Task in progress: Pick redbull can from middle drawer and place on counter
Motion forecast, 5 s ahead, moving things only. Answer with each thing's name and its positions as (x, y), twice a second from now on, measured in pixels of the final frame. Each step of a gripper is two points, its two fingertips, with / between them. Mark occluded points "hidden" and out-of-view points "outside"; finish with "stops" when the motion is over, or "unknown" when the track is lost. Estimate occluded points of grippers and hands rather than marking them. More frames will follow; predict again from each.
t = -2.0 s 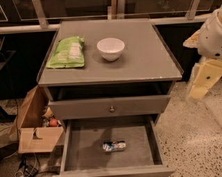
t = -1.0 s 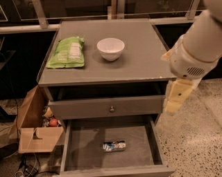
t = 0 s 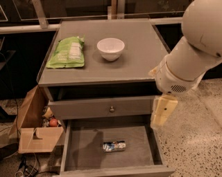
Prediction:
robot gripper with yellow fingers: (155, 128)/(149, 74) (144, 138)/(139, 86) (133, 148)/(129, 99) (126, 152)/(123, 105) (120, 157)/(118, 111) (118, 159)/(117, 118) (117, 160)/(117, 120) (119, 161)/(119, 122) (120, 162)/(121, 125) (118, 162)/(120, 126) (116, 160)/(118, 126)

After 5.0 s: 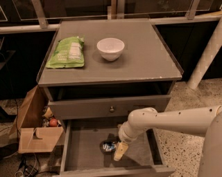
robot gripper with yellow fingers: (116, 160)/(118, 126) (115, 161)/(118, 128) (114, 161)/(117, 128) (114, 161)/(117, 129) (114, 163)/(118, 132) (115, 163)/(118, 134) (114, 161)/(117, 135) (114, 155)/(115, 141) (114, 153)/(115, 143) (115, 152)/(116, 143) (116, 152)/(117, 142)

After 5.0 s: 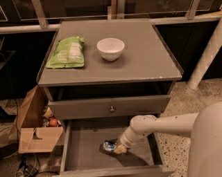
blue and silver Red Bull can: (115, 148) (118, 145) (120, 142) (129, 138) (136, 133) (140, 127) (145, 117) (149, 111) (155, 106) (160, 100) (162, 94)
robot gripper with yellow fingers: (116, 152)/(117, 142) (118, 149)/(120, 139) (120, 147)/(123, 137) (129, 143)/(132, 133) (135, 138)/(138, 127) (140, 132)/(143, 121) (144, 122)/(148, 111) (148, 116)/(152, 105) (154, 111)/(158, 100) (159, 106)/(163, 94) (162, 101)/(166, 90)

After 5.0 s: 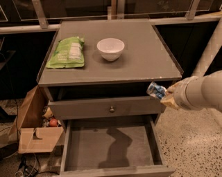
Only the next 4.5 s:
blue and silver Red Bull can: (162, 94) (164, 90) (165, 79) (158, 63) (150, 55) (146, 57) (144, 60) stops
robot gripper with yellow fingers: (162, 101)/(166, 90) (163, 97)/(169, 85) (163, 85)/(169, 73) (156, 69)/(161, 58) (148, 60)/(152, 50) (145, 62)/(149, 52) (143, 65)/(147, 55) (143, 65)/(147, 55) (143, 65)/(147, 55) (142, 68)/(148, 53)

